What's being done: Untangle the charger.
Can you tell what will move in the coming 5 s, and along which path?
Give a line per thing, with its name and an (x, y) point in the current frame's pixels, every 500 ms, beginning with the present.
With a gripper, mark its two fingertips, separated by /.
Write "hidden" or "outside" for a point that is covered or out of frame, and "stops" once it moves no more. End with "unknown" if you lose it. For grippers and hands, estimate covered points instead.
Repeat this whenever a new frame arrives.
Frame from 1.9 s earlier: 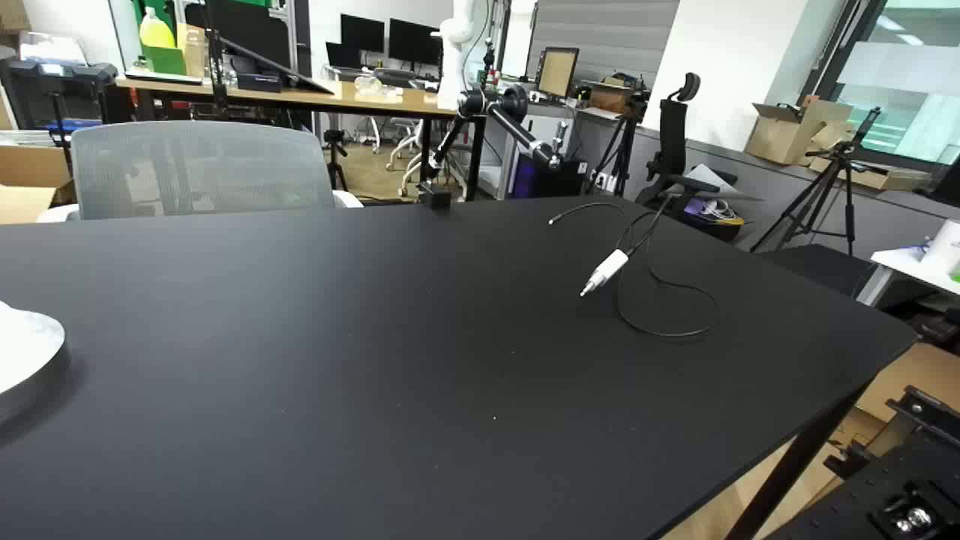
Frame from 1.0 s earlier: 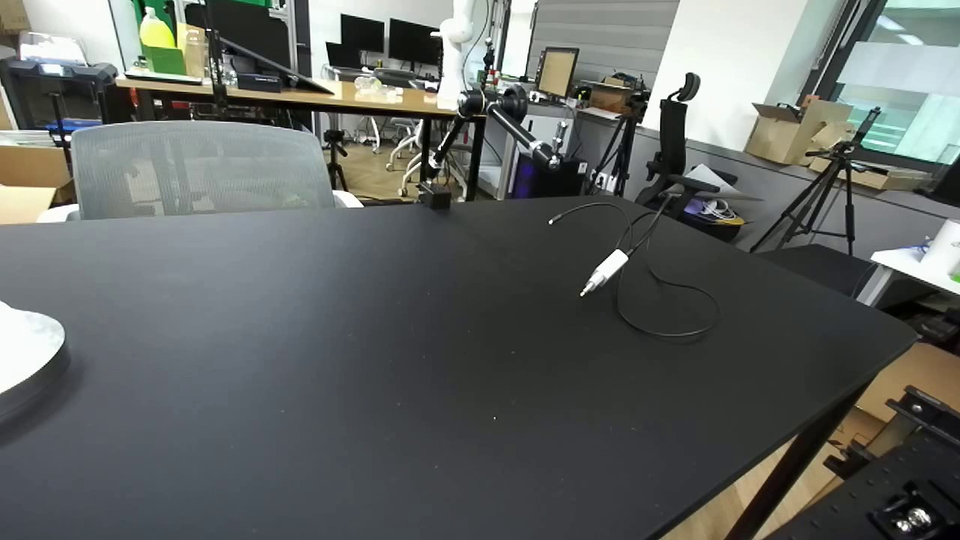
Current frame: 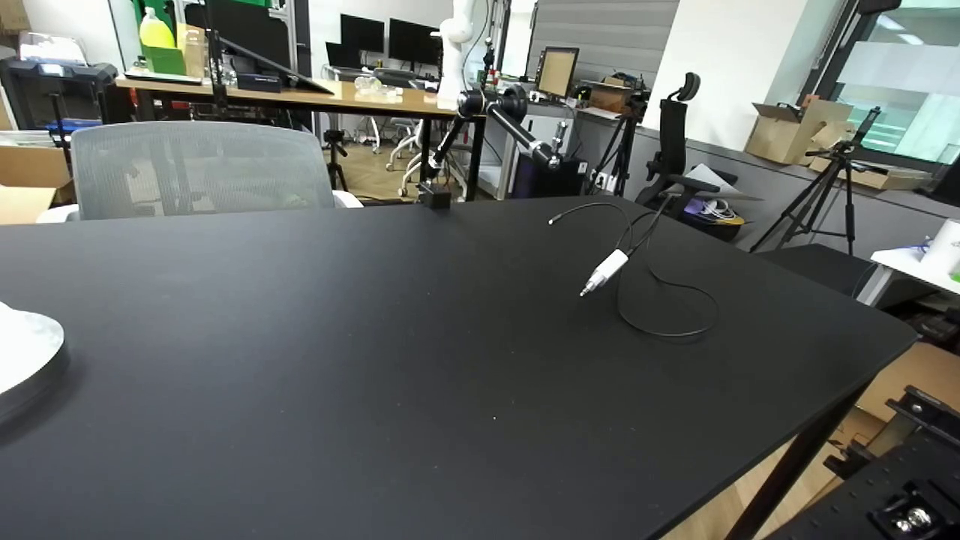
gripper: (873, 9)/outside (846, 30)/(787, 39) (834, 49)/(777, 69) (771, 97)/(705, 105) (755, 129)/(691, 136) (729, 192)/(670, 201) (715, 217)/(656, 224) (682, 220)/(624, 213) (657, 252)/(610, 242) (625, 260)/(606, 256) (610, 258)/(607, 258)

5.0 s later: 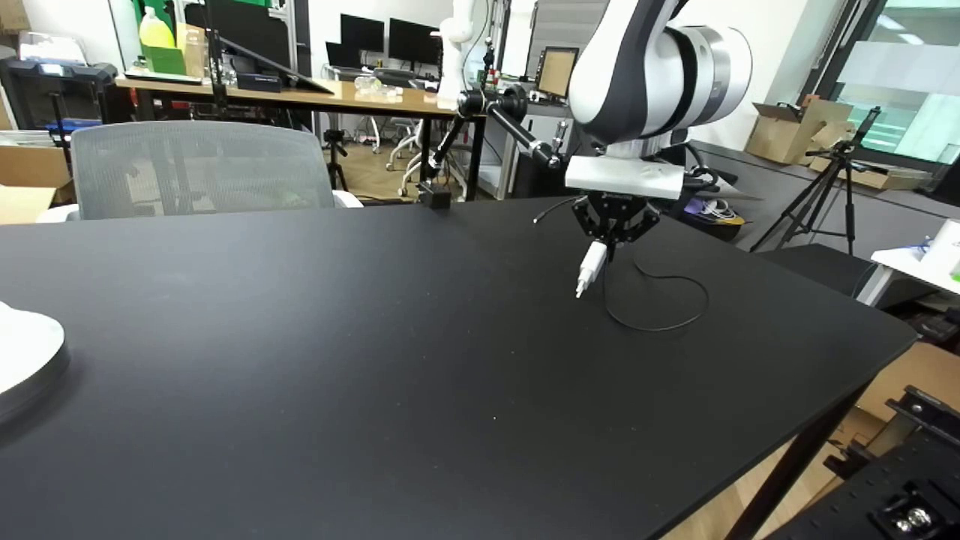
white charger with black cable: (615, 268) (589, 272) (562, 273) (558, 288) (557, 287) (557, 287) (557, 287) (556, 285) (556, 279) (555, 273) (546, 237)
gripper: (610, 258)/(607, 258) (580, 259)/(577, 259) (553, 258)/(548, 259) (562, 259)/(541, 261) (547, 261)/(542, 262) (553, 252)/(519, 257) (574, 244)/(515, 254) (566, 264)/(539, 269) (566, 266)/(549, 270) (566, 231)/(548, 234) (573, 146)/(552, 150)

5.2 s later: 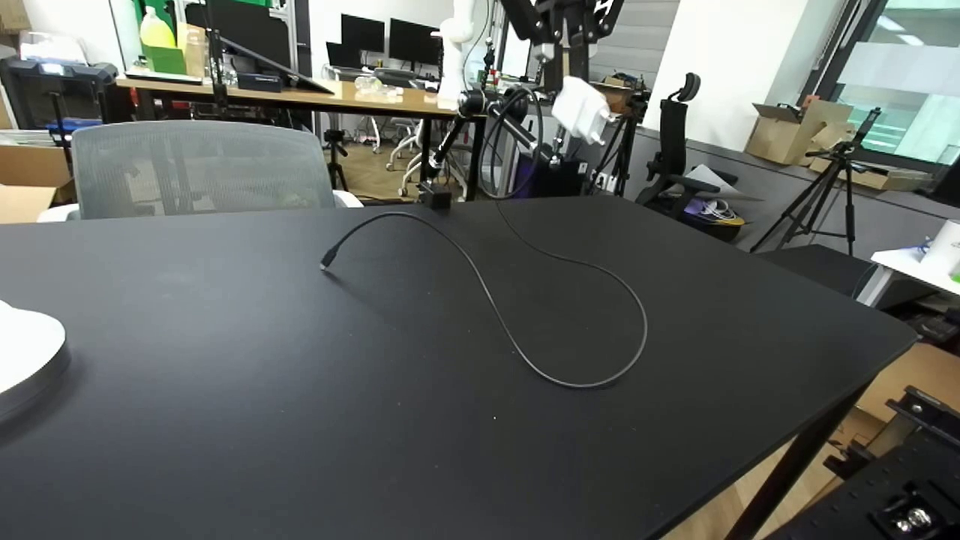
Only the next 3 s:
white charger with black cable: (538, 213) (571, 247) (600, 293) (615, 316) (616, 323) (609, 323) (603, 324)
gripper: (575, 90)/(555, 91) (640, 149)/(631, 147) (666, 239)/(668, 239) (716, 295)/(721, 294) (706, 285)/(703, 284) (693, 255)/(668, 253) (693, 216)/(646, 217)

